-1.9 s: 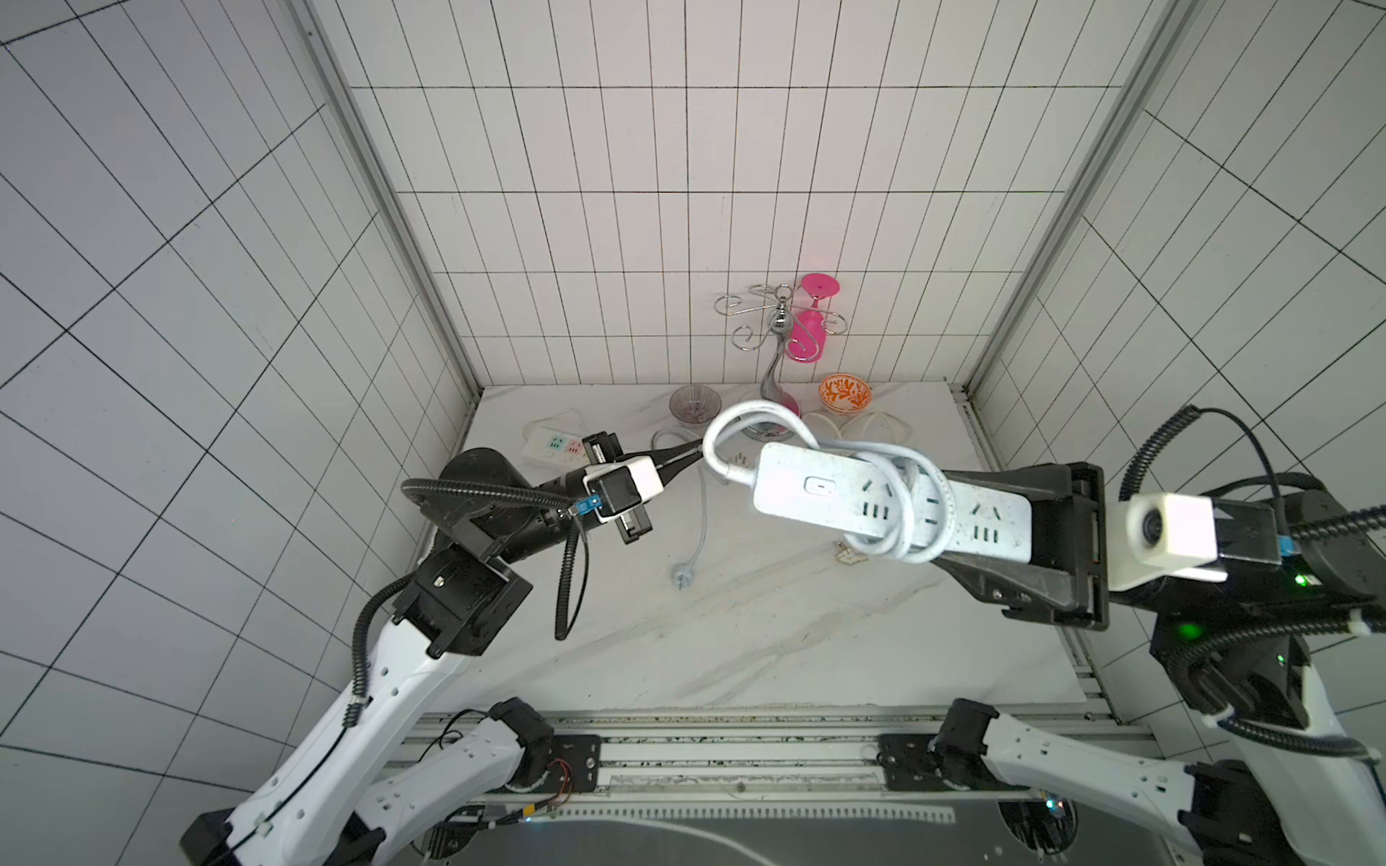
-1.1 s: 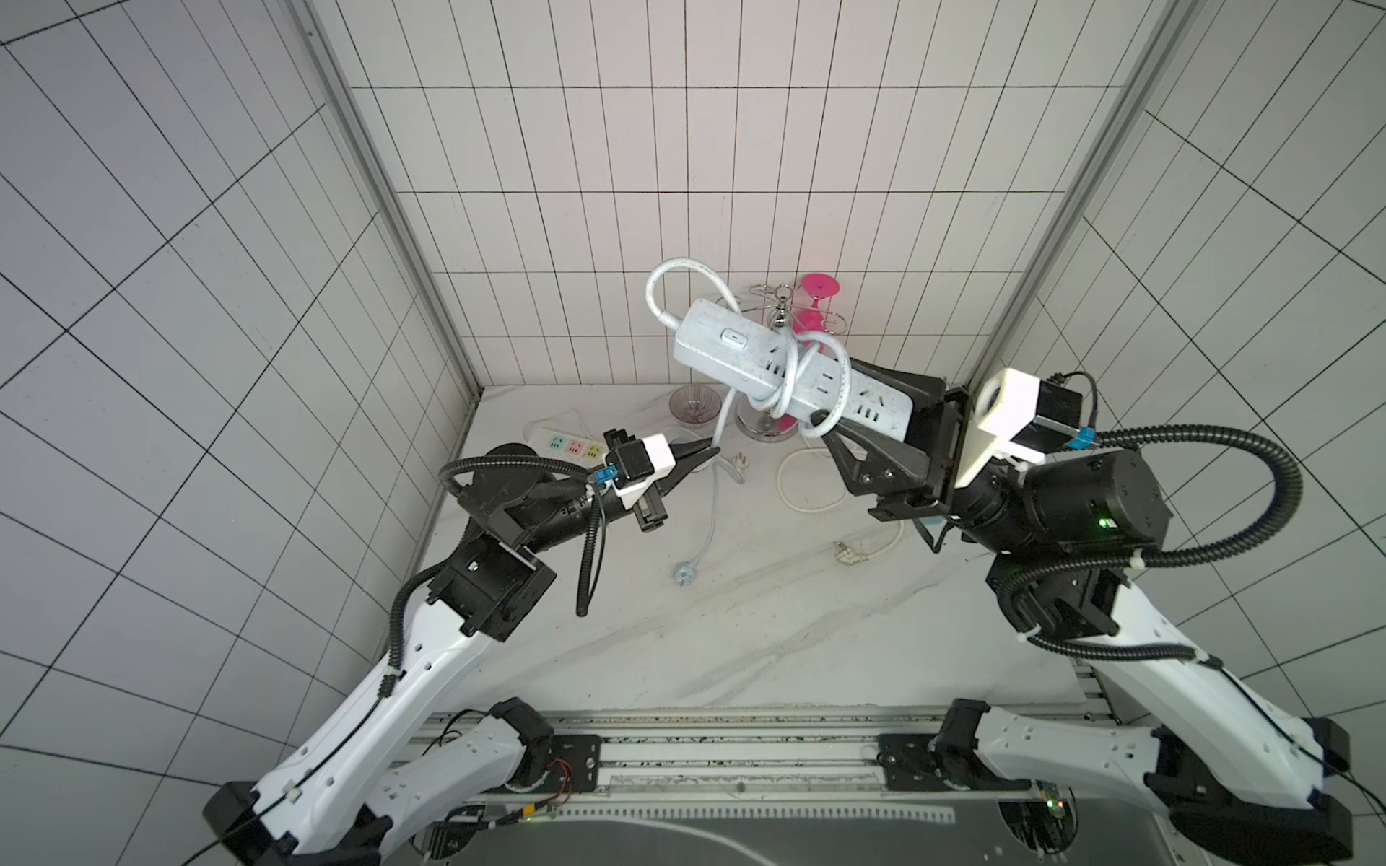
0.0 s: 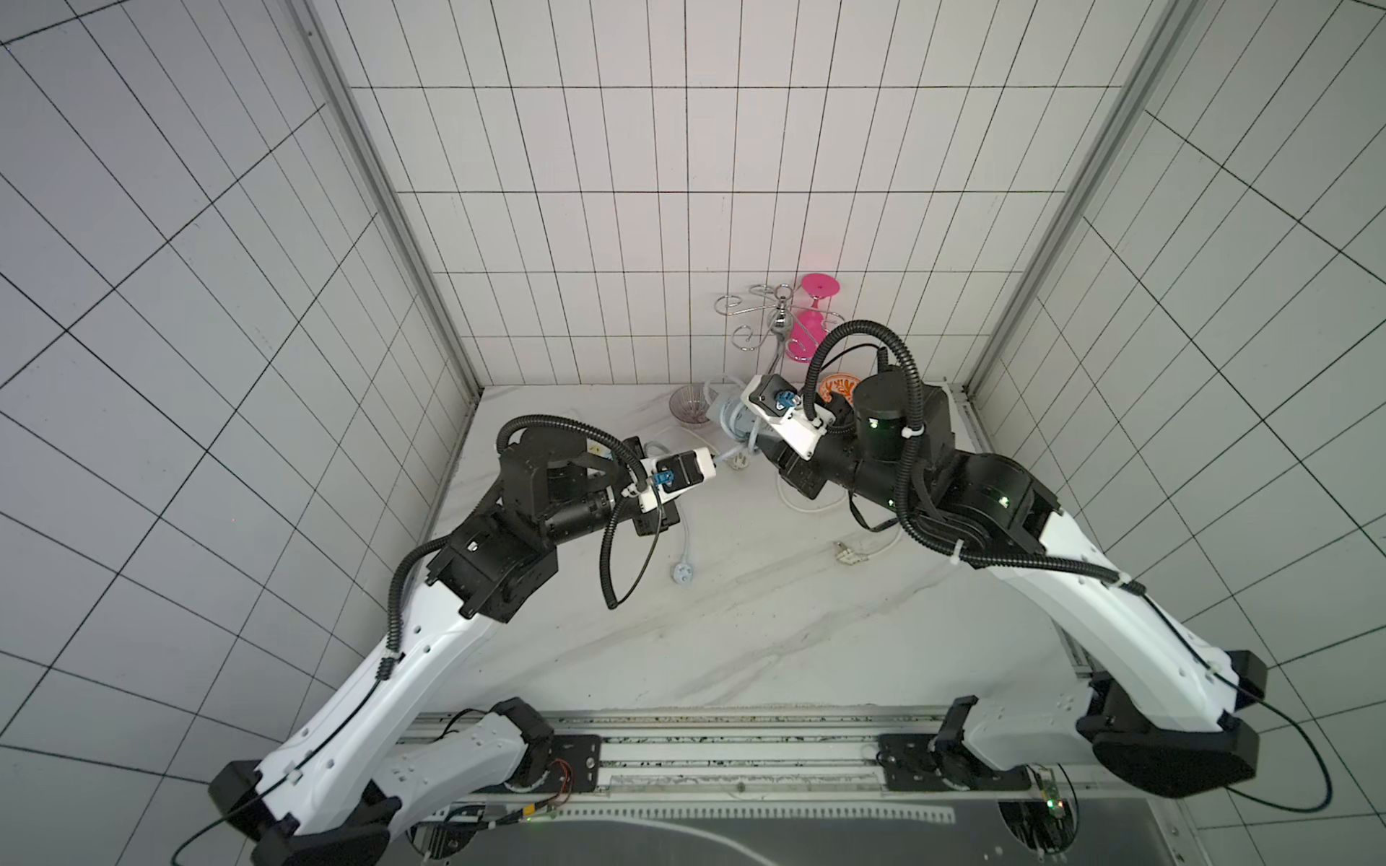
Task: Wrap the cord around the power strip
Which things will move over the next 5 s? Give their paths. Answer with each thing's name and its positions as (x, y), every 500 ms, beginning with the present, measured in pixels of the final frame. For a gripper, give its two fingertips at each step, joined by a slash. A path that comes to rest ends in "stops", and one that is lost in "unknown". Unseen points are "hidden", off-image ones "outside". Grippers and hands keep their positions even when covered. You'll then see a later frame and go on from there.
pale blue power strip: (754, 416) (770, 489) (781, 522) (784, 461) (862, 431) (812, 409) (812, 391) (838, 372) (834, 339) (836, 309) (779, 310)
pale blue cord with plug: (719, 446) (723, 507) (725, 537) (728, 483) (769, 439) (734, 424) (734, 410) (754, 397) (758, 385) (778, 350) (742, 361)
robot's left gripper: (710, 461)/(711, 463) (702, 446)/(702, 448) (663, 437)/(674, 457) (618, 435)/(648, 466) (636, 430)/(666, 463) (671, 493)/(694, 536) (731, 534)/(746, 583) (741, 547)/(746, 562) (742, 564)/(744, 572) (757, 565)/(759, 574) (743, 564)/(745, 574)
robot's right gripper: (750, 434)/(769, 406) (761, 534)/(768, 502) (791, 546)/(792, 508) (801, 486)/(806, 443) (881, 461)/(889, 408) (836, 437)/(846, 388) (829, 418)/(840, 368) (843, 410)/(855, 359) (869, 383)/(891, 336) (865, 362)/(878, 313) (776, 334)/(804, 304)

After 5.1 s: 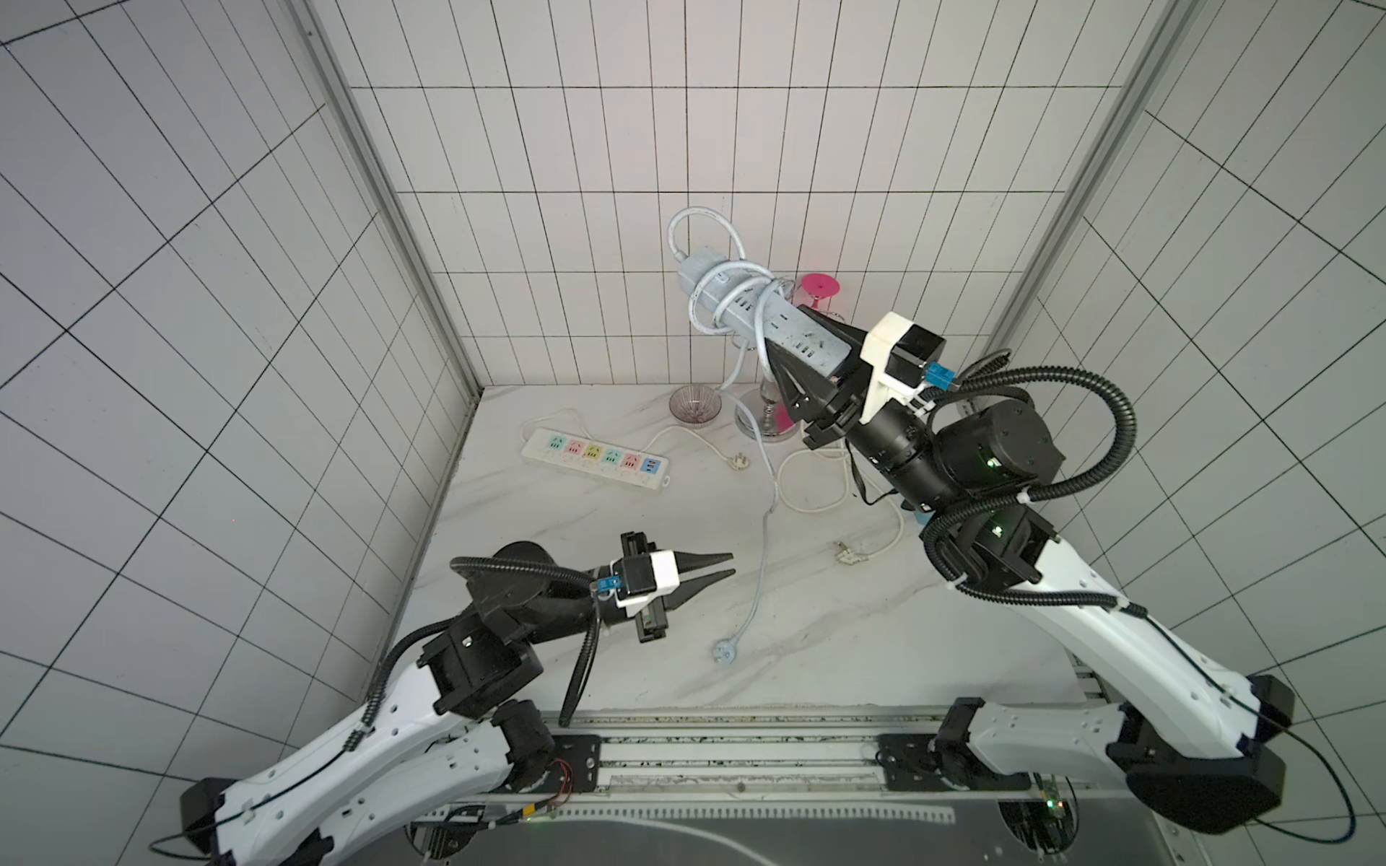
pale blue power strip: (765, 312) (776, 300) (788, 288) (789, 291) (782, 294) (771, 312) (769, 365) (780, 432) (818, 505) (803, 551) (835, 599)
pale blue cord with plug: (732, 366) (741, 355) (749, 344) (745, 347) (729, 348) (718, 377) (709, 412) (717, 437) (738, 478) (746, 511) (778, 558)
robot's left gripper: (732, 558)/(734, 569) (729, 541)/(743, 573) (761, 511)/(781, 541) (787, 513)/(789, 515) (720, 505)/(722, 508) (694, 511)/(696, 515) (668, 453)/(669, 457) (685, 378)/(687, 382) (674, 346)/(676, 351) (675, 310)/(677, 314) (740, 322)/(741, 327)
robot's right gripper: (767, 339)/(796, 311) (765, 330)/(795, 303) (792, 317)/(824, 287) (799, 318)/(830, 288) (804, 313)/(840, 284) (774, 329)/(802, 302) (764, 380)/(781, 348) (774, 451)/(779, 413) (850, 541)/(838, 490) (843, 564)/(823, 514) (855, 600)/(822, 545)

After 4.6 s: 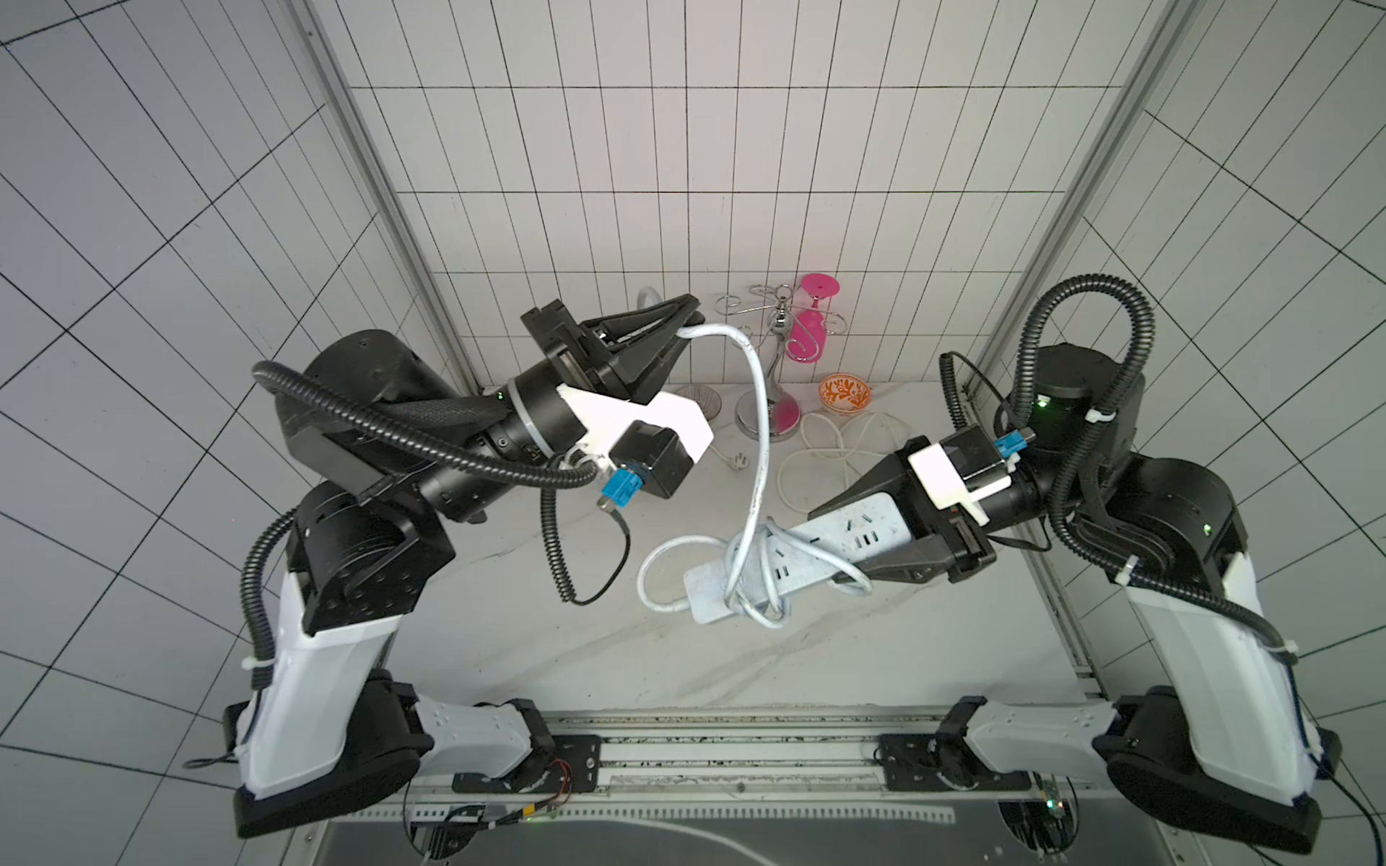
pale blue power strip: (797, 559) (844, 609) (880, 637) (835, 522) (791, 401) (771, 312) (780, 310) (784, 374) (776, 433) (777, 449) (779, 475)
pale blue cord with plug: (747, 517) (786, 569) (818, 604) (794, 514) (760, 413) (735, 343) (736, 344) (745, 392) (745, 445) (750, 444) (746, 468)
robot's left gripper: (696, 307)/(698, 312) (740, 327)/(741, 331) (724, 400)/(725, 404) (739, 448)/(740, 453) (730, 447)/(731, 451) (708, 417)/(710, 421) (719, 368)/(720, 371) (731, 390)/(732, 393) (730, 398)/(730, 401) (739, 373)/(739, 376) (747, 375)/(748, 380)
robot's right gripper: (835, 575)/(812, 525) (896, 623)/(858, 563) (944, 645)/(909, 579) (906, 559)/(894, 488) (777, 382)/(787, 335) (788, 312)/(802, 279) (793, 329)/(806, 303) (797, 391)/(807, 368) (791, 450)/(801, 425) (788, 467)/(794, 440) (812, 501)/(805, 463)

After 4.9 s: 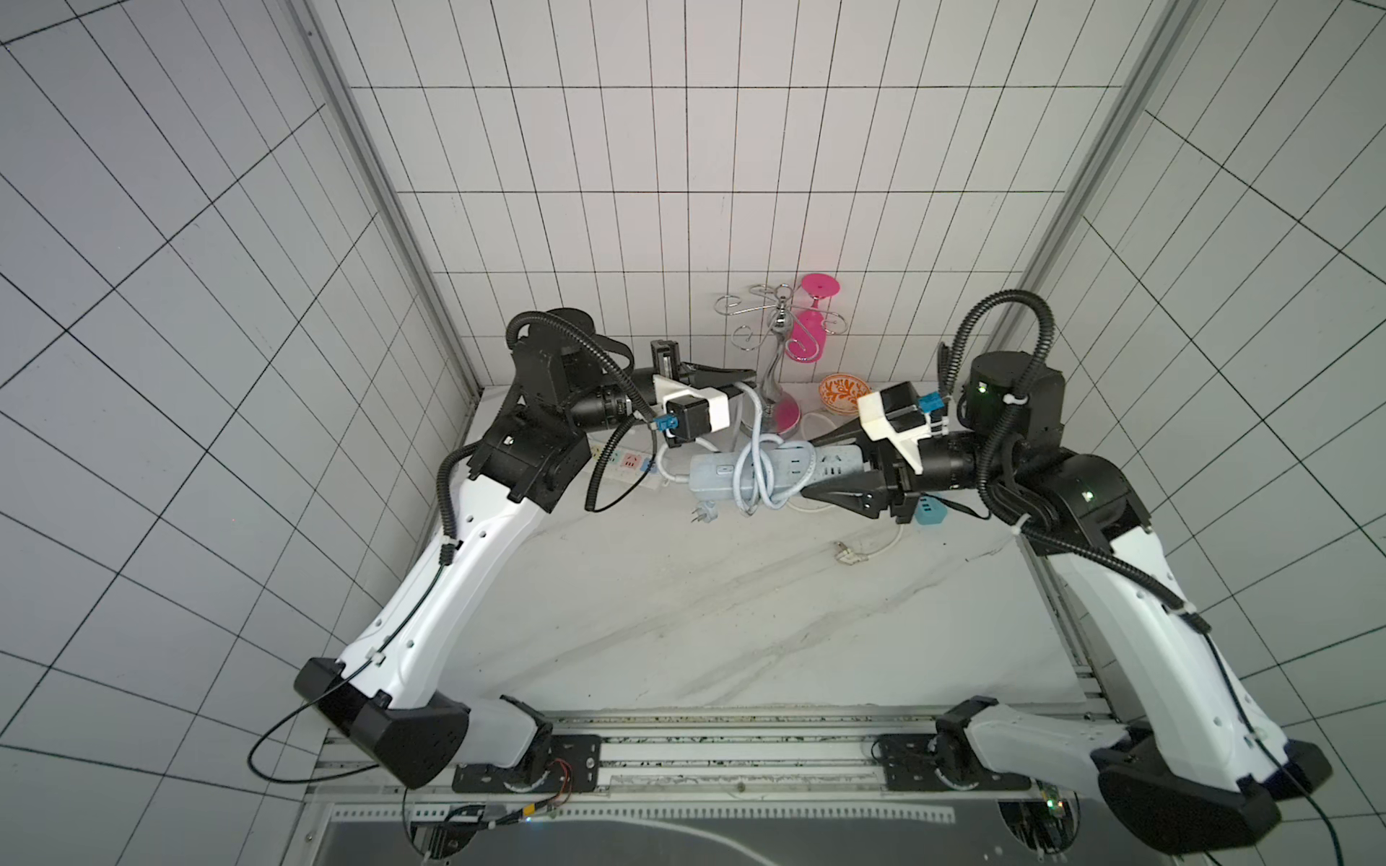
pale blue power strip: (775, 468) (792, 505) (803, 521) (821, 485) (838, 452) (837, 399) (843, 335) (829, 284) (774, 327) (777, 384) (784, 436)
pale blue cord with plug: (743, 461) (758, 495) (769, 510) (780, 472) (795, 435) (802, 382) (814, 334) (805, 287) (752, 334) (756, 392) (757, 437)
robot's left gripper: (751, 375)/(751, 379) (730, 344)/(738, 374) (721, 407)/(729, 435) (705, 439)/(713, 465) (717, 457)/(721, 474) (742, 454)/(744, 461) (770, 474)/(771, 481) (785, 487)/(785, 494) (775, 475)/(777, 483) (736, 438)/(737, 446) (731, 377)/(732, 384)
robot's right gripper: (801, 495)/(796, 459) (856, 553)/(833, 506) (836, 534)/(814, 490) (862, 499)/(844, 452) (877, 470)/(864, 421) (883, 420)/(870, 372) (890, 360)/(882, 319) (856, 305)/(865, 278) (770, 345)/(789, 326) (780, 395)/(792, 372) (798, 450)/(802, 421)

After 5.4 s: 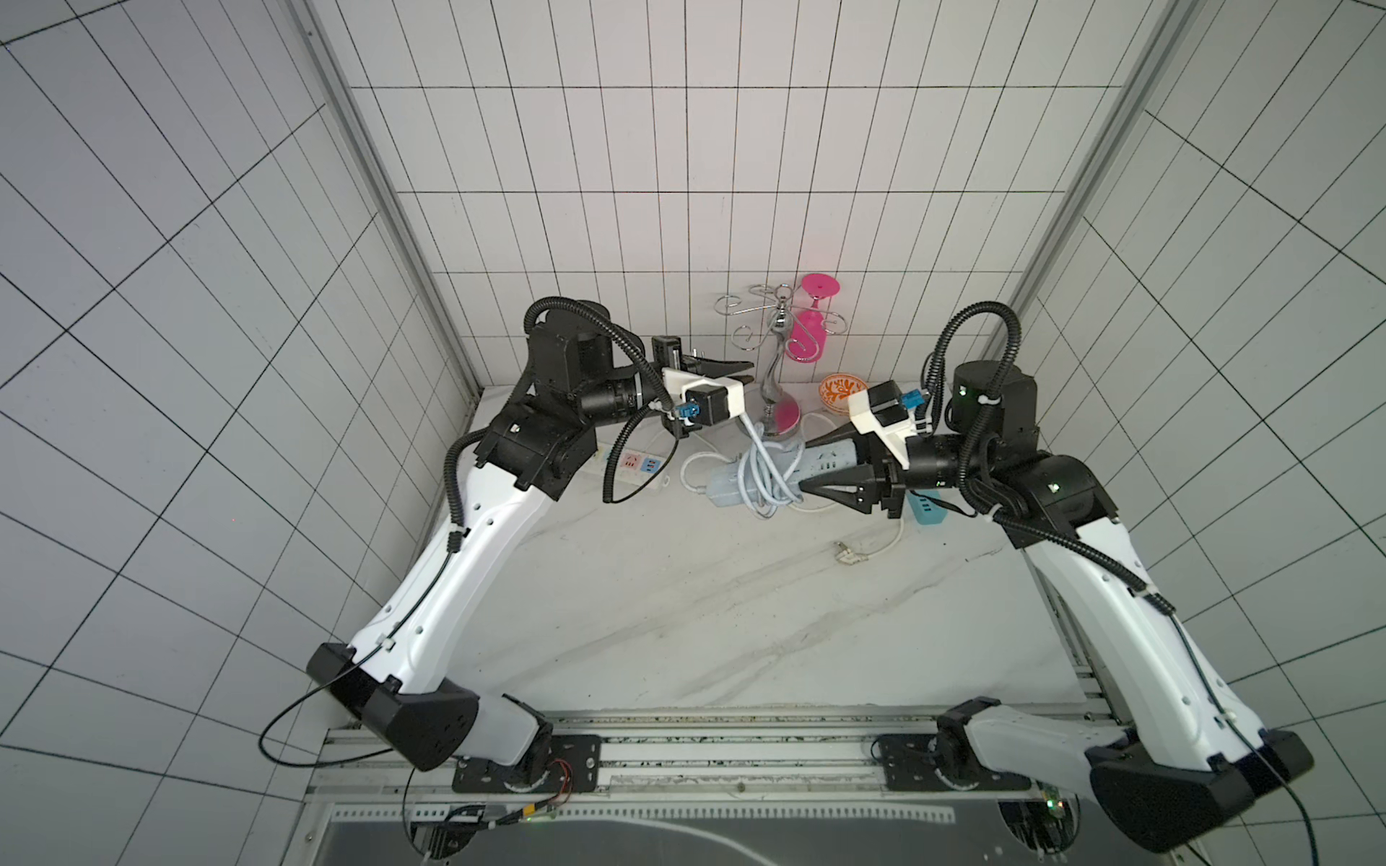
pale blue power strip: (782, 472) (794, 487) (791, 485) (787, 450) (782, 416) (783, 427) (775, 456) (740, 538) (719, 583) (722, 580) (728, 571)
pale blue cord with plug: (754, 470) (760, 480) (754, 483) (753, 445) (756, 409) (753, 417) (745, 446) (714, 534) (694, 583) (698, 578) (706, 567)
robot's left gripper: (749, 367)/(749, 375) (773, 372)/(773, 380) (768, 426)/(769, 433) (760, 418)/(762, 429) (750, 415)/(751, 429) (747, 441)/(748, 453) (675, 481)/(679, 494) (638, 453)/(648, 463) (613, 457)/(628, 465) (615, 466)/(630, 475) (617, 468)/(632, 477)
robot's right gripper: (800, 486)/(798, 456) (815, 505)/(803, 469) (828, 497)/(814, 460) (816, 471)/(809, 432) (810, 434)/(812, 397) (793, 438)/(801, 408) (798, 470)/(807, 442) (748, 564)/(755, 539) (717, 592)/(724, 574) (732, 575)/(739, 563) (739, 570)/(748, 558)

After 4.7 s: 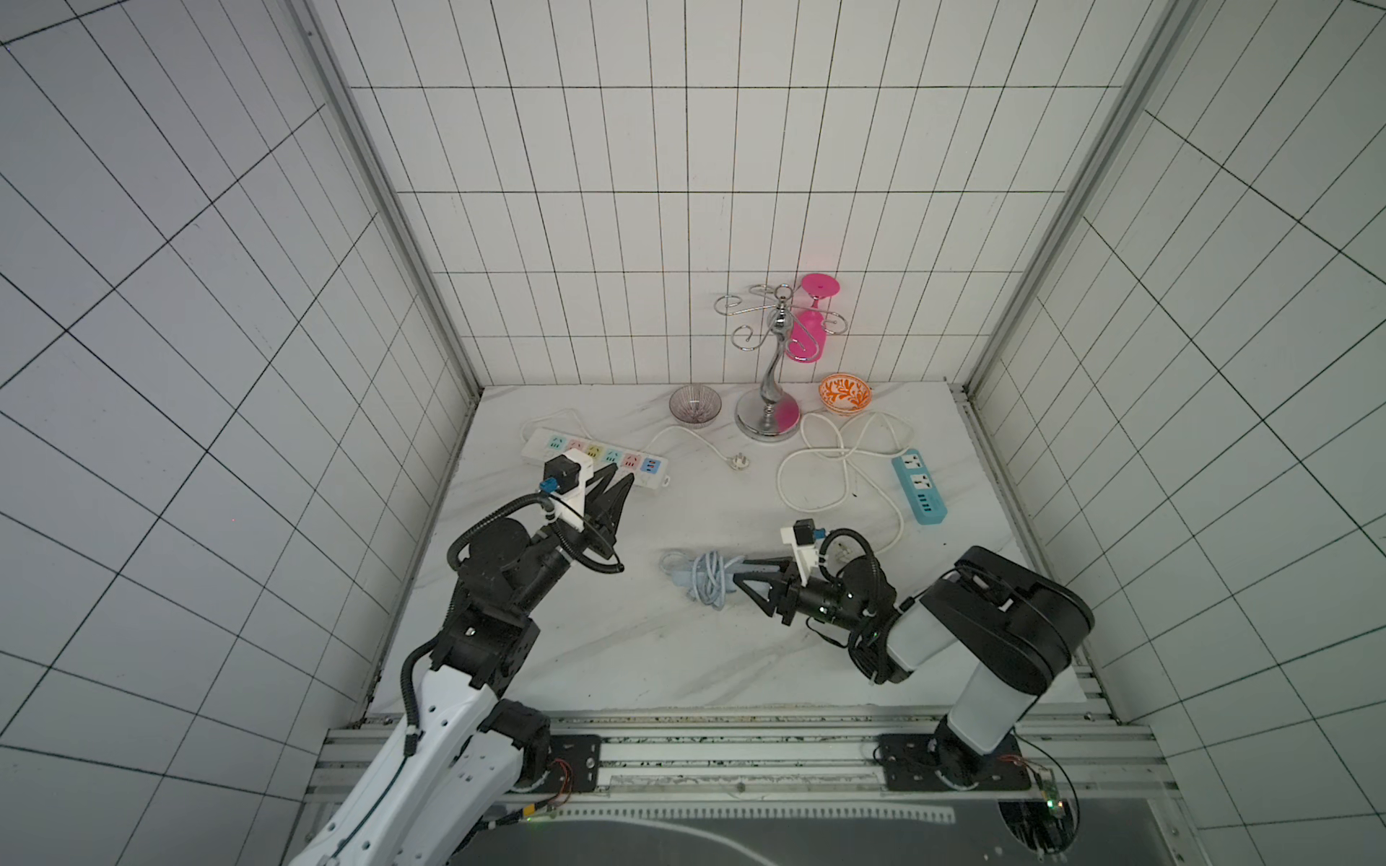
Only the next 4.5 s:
pale blue cord with plug: (704, 574) (708, 561) (705, 542) stops
robot's left gripper: (616, 468)/(632, 476) (617, 468)/(633, 477) (614, 467)/(633, 477) (614, 466)/(633, 477) (612, 466)/(632, 476) (606, 465)/(629, 476) (548, 473)/(603, 471) (520, 495)/(576, 481) (507, 502)/(562, 485) (512, 502)/(566, 489)
robot's right gripper: (735, 576)/(743, 565) (741, 572)/(751, 559) (734, 573)/(746, 561) (725, 576)/(738, 563) (719, 592)/(746, 566) (734, 580)/(766, 548) (834, 505)/(891, 488) (899, 497)/(957, 504) (890, 520)/(946, 523) (907, 501)/(961, 509)

